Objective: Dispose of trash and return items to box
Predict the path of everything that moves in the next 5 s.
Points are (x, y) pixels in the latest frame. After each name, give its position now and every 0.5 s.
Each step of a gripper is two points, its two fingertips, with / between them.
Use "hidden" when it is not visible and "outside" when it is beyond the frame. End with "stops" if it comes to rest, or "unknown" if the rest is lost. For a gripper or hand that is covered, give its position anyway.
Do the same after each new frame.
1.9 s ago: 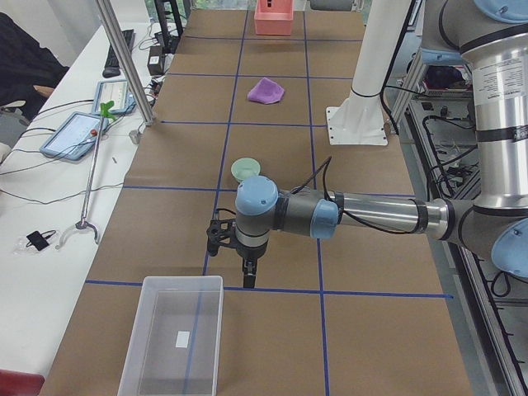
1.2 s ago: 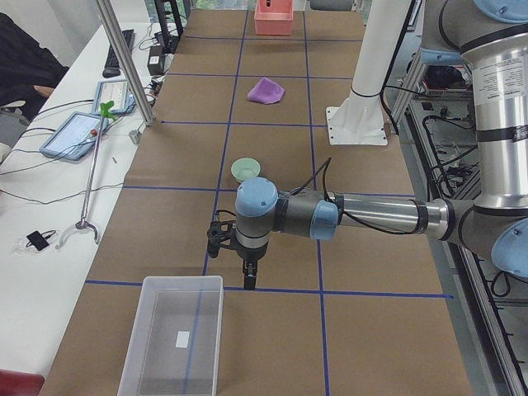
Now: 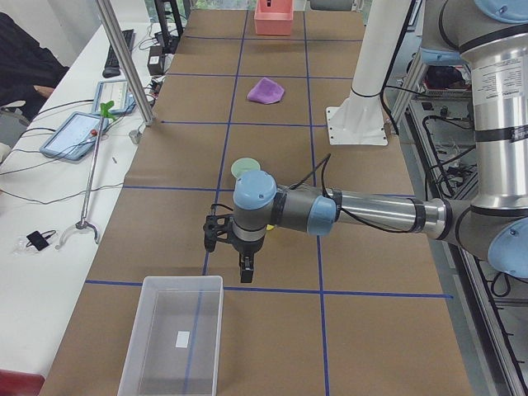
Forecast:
robot's left gripper: (244, 280)/(244, 251) (249, 284)/(248, 254) (250, 278)/(249, 249) (248, 271)/(248, 242) (246, 265)/(246, 235) (244, 266)/(245, 236) (244, 275)/(245, 245) (244, 274)/(244, 245) (234, 260)/(236, 232) (240, 228)/(237, 204) (252, 227)/(247, 205)

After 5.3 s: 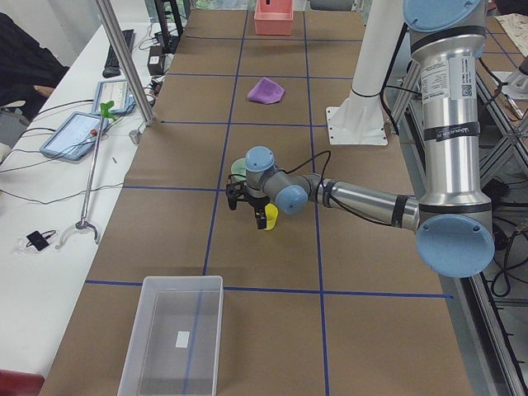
yellow cup: (267, 217) (267, 217) (267, 217) (268, 211) (269, 206) (256, 219) (233, 242) (211, 264) (205, 275) (202, 285) (198, 295)
robot's left gripper: (260, 229)/(256, 208) (271, 236)/(268, 215) (271, 233)/(268, 214) (269, 228)/(267, 218) (270, 218)/(270, 217) (267, 215)/(267, 214) (240, 237)/(240, 236) (206, 275)/(206, 274) (196, 305)/(197, 304) (189, 316)/(189, 315) (195, 307)/(195, 306)
robot's right gripper: (269, 7)/outside (269, 7)/outside (269, 7)/outside (269, 7)/outside (269, 7)/(268, 0) (268, 7)/(268, 1) (265, 11)/(264, 5) (257, 27)/(257, 20) (259, 55)/(259, 46) (259, 63)/(259, 53) (258, 63)/(258, 54)

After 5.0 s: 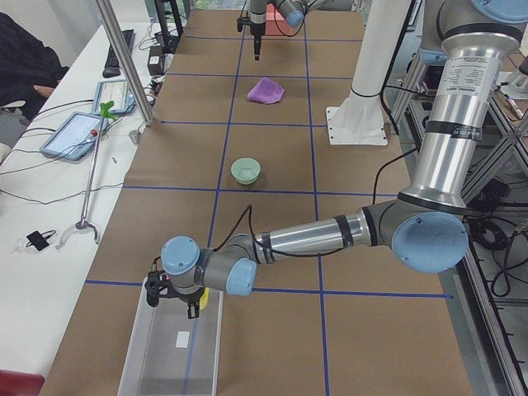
yellow cup: (198, 296) (204, 298) (210, 301) (207, 308) (204, 314) stops
purple cloth: (266, 92) (266, 92) (266, 92) (266, 92) (266, 92) (266, 92) (266, 92) (266, 92) (266, 92) (266, 92) (257, 75)
robot's left gripper: (197, 306)/(197, 305) (210, 306)/(210, 306) (210, 310)/(210, 309) (202, 314)/(202, 313) (201, 318)/(200, 317) (186, 326)/(184, 299) (162, 270)/(159, 239) (169, 215)/(163, 190) (172, 212)/(166, 187) (180, 204)/(174, 181) (194, 192)/(188, 170)
robot's right gripper: (258, 63)/(258, 54) (258, 63)/(258, 54) (257, 63)/(258, 54) (257, 63)/(258, 54) (258, 65)/(259, 56) (260, 69)/(261, 59) (260, 73)/(260, 63) (259, 83)/(260, 74) (264, 93)/(265, 84) (265, 94)/(265, 90) (254, 79)/(254, 78)

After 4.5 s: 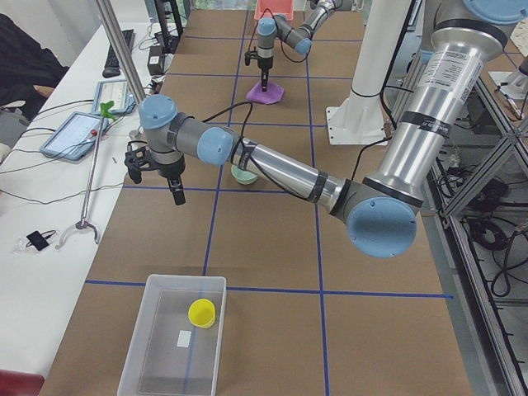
light green bowl: (246, 171) (246, 171) (246, 171) (246, 171) (246, 171) (246, 171) (241, 167) (231, 159) (221, 152) (201, 161) (180, 178)
purple cloth: (266, 92) (257, 75) (247, 59) (241, 45) (240, 37) (240, 29) (245, 20) (255, 11) (265, 2) (269, 5) (272, 10)
robot's left gripper: (180, 204)/(174, 181) (194, 192)/(188, 170) (207, 190)/(202, 170) (234, 182)/(229, 164) (247, 186)/(243, 170) (249, 186)/(246, 175) (248, 183)/(247, 180) (247, 171)/(247, 171) (232, 163)/(232, 162) (207, 170)/(206, 170) (181, 190)/(181, 189)
robot's right gripper: (265, 94)/(265, 90) (254, 79)/(254, 78) (247, 58)/(248, 58) (241, 40)/(241, 39) (239, 31)/(240, 30) (240, 24)/(240, 24) (242, 17)/(242, 16) (251, 2)/(251, 2) outside outside outside

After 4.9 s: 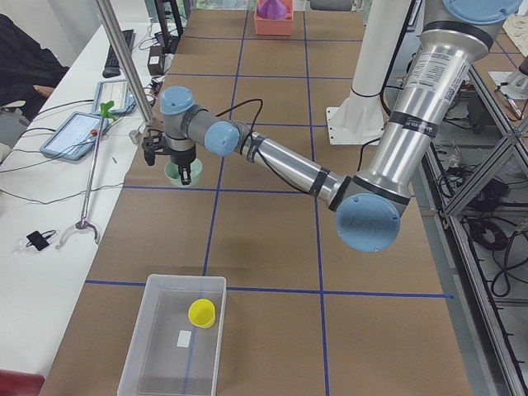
light green bowl: (183, 172) (166, 207) (155, 229) hidden hidden hidden (162, 340) (173, 346) (183, 351) (185, 356) (187, 361)
robot's left gripper: (186, 185)/(186, 185) (164, 213)/(164, 212) (155, 273)/(155, 272) (167, 327)/(167, 326) (171, 358)/(171, 357) (168, 367)/(168, 366) (174, 355)/(173, 354) (185, 355)/(185, 354) (193, 367)/(193, 366) (197, 375)/(191, 366) (190, 367)/(175, 338)
robot's right gripper: outside outside (260, 0)/outside (256, 8)/(258, 1) (255, 14)/(258, 8) stops

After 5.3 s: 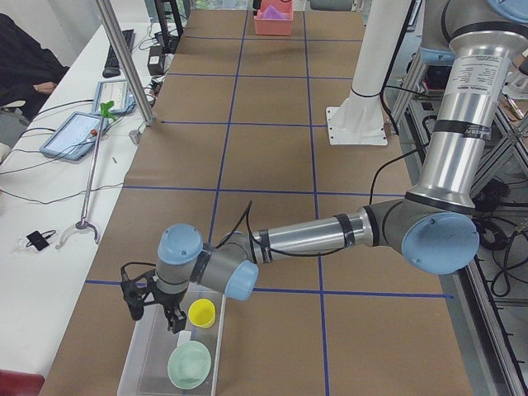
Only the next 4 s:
robot's left gripper: (171, 329)/(158, 299) (167, 294)/(167, 264) (195, 277)/(202, 250) (205, 263)/(211, 236) (222, 269)/(226, 241) (225, 280)/(229, 251) (236, 281)/(238, 253) stops
robot's right gripper: (256, 18)/(259, 12) (258, 18)/(261, 12) (264, 20)/(267, 13) (271, 17)/(272, 9) (274, 15)/(276, 8) (275, 16)/(277, 10) (274, 11)/(276, 6) stops

